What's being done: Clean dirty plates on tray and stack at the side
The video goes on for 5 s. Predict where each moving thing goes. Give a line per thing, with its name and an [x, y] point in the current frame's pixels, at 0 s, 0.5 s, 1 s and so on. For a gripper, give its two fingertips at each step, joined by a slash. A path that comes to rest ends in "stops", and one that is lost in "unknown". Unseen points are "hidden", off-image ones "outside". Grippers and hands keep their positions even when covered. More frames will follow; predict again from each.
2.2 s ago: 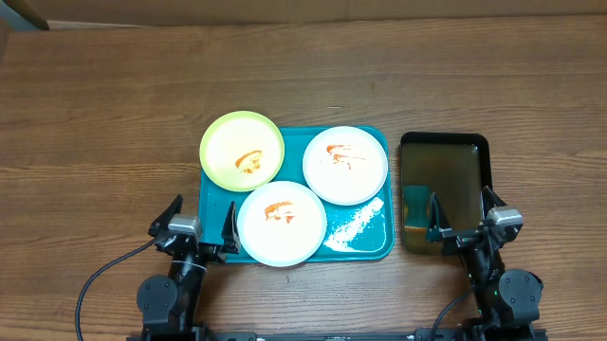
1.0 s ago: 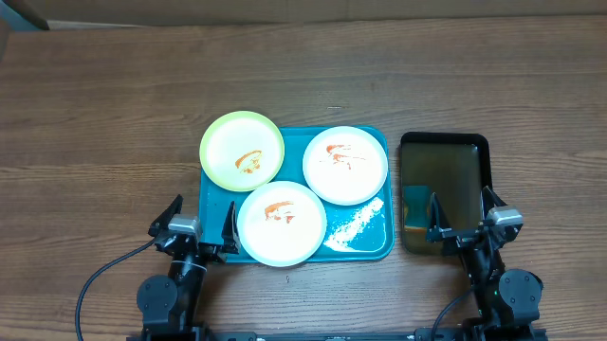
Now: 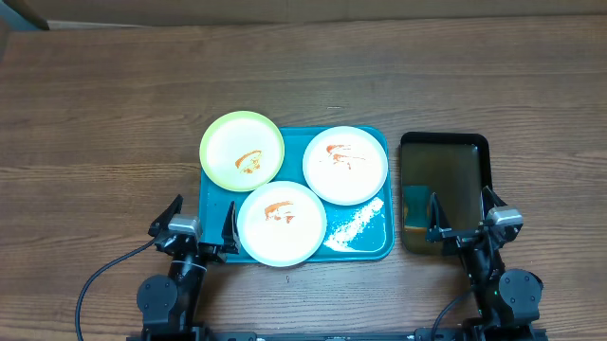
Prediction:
robot's left gripper: [183, 197]/[232, 203] [182, 202]/[231, 207] [174, 214]/[225, 214] [195, 219]/[241, 214] [216, 225]/[248, 216] [230, 224]/[258, 220] [236, 234]/[253, 233] [241, 235]/[246, 234] stops
robot's right gripper: [434, 197]/[484, 191] [434, 199]/[480, 197] [439, 183]/[486, 187] [428, 169]/[474, 177] [420, 177]/[465, 187] [419, 177]/[464, 187] [419, 177]/[464, 187] [419, 177]/[464, 187] [422, 181]/[457, 189] [417, 196]/[438, 201] [414, 205]/[435, 210]

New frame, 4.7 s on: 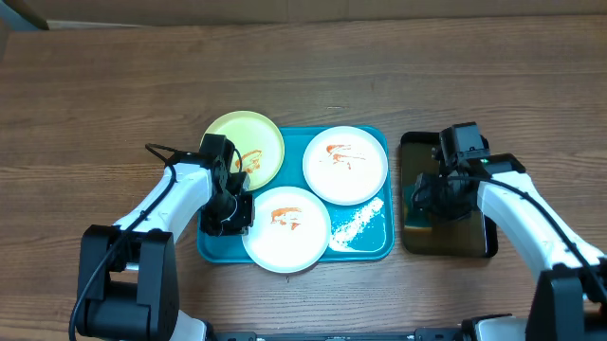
green and yellow sponge: [416, 207] [416, 208] [416, 209] [417, 209] [417, 209] [417, 209] [421, 198] [425, 187] [408, 184] [358, 195] [309, 206]
robot's right gripper: [414, 204]/[436, 209] [412, 207]/[434, 212] [408, 210]/[430, 213] [411, 212]/[429, 215] [418, 215]/[422, 215] [424, 213]/[424, 213] [436, 190]/[436, 190] [433, 204]/[433, 204] [416, 167]/[416, 167] [334, 191]/[334, 191] [292, 211]/[292, 211]

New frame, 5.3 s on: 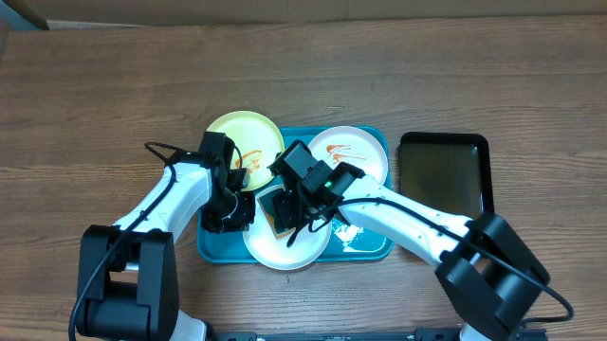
green and yellow sponge: [279, 213] [283, 216] [280, 214] [278, 211] [279, 212] [279, 213] [280, 213] [281, 211] [282, 215] [298, 208] [318, 196]
robot's right gripper: [286, 215]/[286, 215] [287, 219]/[287, 219] [313, 208]/[313, 208] [282, 211]/[282, 211] [298, 226]/[298, 226] [311, 203]/[311, 203] [287, 212]/[287, 212] [290, 206]/[290, 206] [288, 218]/[289, 218] [300, 209]/[300, 209] [333, 187]/[333, 187]

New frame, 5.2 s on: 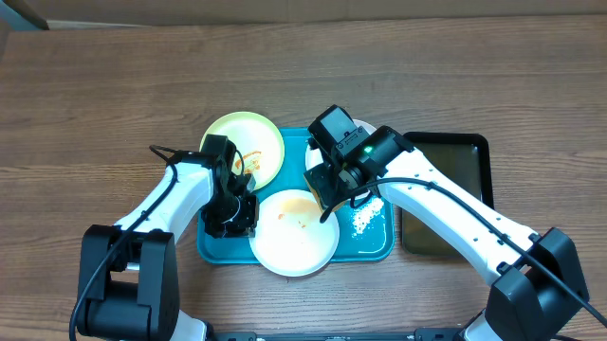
green and yellow sponge: [325, 191] [318, 200] [310, 209] [302, 217] [300, 220] [302, 220] [304, 220] [293, 208] [288, 212] [299, 219] [337, 211]
robot's right gripper: [332, 191]/[332, 191] [309, 204]/[311, 203] [296, 216]/[316, 202] [295, 225]/[318, 209] [294, 227]/[314, 212] [301, 226]/[311, 218] [307, 225]/[308, 224] [292, 205]/[293, 205] [287, 212]/[287, 212] [306, 217]/[306, 217] [321, 219]/[321, 219]

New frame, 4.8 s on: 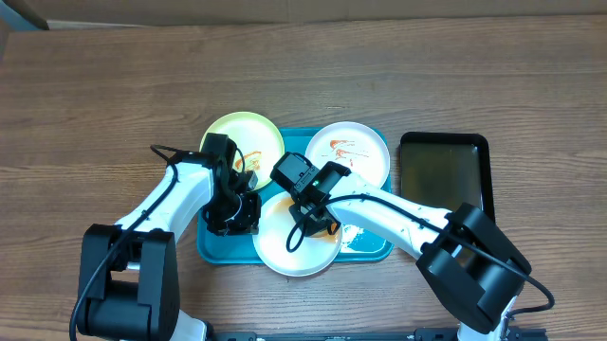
white plate: [297, 233] [288, 222] [280, 211] [286, 175] [306, 162] [312, 140] [312, 129] [310, 119] [303, 117] [310, 120] [309, 122]
green and yellow sponge: [318, 222] [366, 196] [414, 170] [441, 172] stops
robot's left gripper: [255, 232]/[255, 232] [244, 223]/[244, 223] [237, 205]/[237, 205] [241, 174]/[241, 174] [261, 158]/[261, 158] [269, 136]/[269, 136] [268, 119]/[268, 119] [278, 113]/[279, 113] [280, 110]/[280, 111] [288, 108]/[288, 108] [294, 109]/[294, 109]
robot's right gripper: [320, 219]/[320, 219] [339, 186]/[339, 186] [417, 172]/[417, 172] [444, 175]/[444, 175] stops

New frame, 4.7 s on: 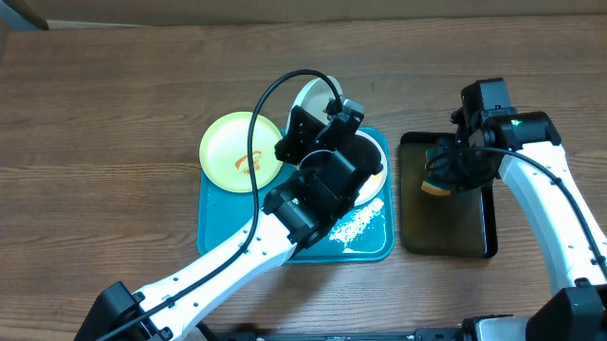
white plate: [314, 122] [305, 121] [227, 127] [175, 152] [148, 170] [135, 178] stops
pinkish white plate: [345, 168] [345, 168] [345, 168] [345, 168] [345, 168] [345, 168] [345, 168] [345, 168] [345, 183] [341, 196] [337, 205]
green and yellow sponge: [438, 173] [438, 173] [438, 173] [438, 174] [439, 175] [439, 175] [439, 175] [439, 175] [439, 175] [421, 179] [402, 184]
robot's left gripper: [296, 109]/[296, 109] [283, 109]/[283, 109] [192, 127]/[192, 127] [115, 156]/[116, 156] [98, 172]/[98, 172] [143, 164]/[169, 150] [268, 171]/[296, 170] [293, 181]/[316, 178] [303, 186]/[306, 186] [300, 197]/[300, 197] [292, 213]/[292, 213]
robot's right gripper: [441, 177]/[441, 177] [441, 177]/[441, 177] [441, 177]/[441, 177] [441, 177]/[441, 177] [442, 179]/[442, 179] [442, 179]/[442, 179] [442, 179]/[442, 179] [442, 179]/[442, 179] [442, 179]/[442, 179] [434, 180]/[434, 180] [377, 190]/[377, 190]

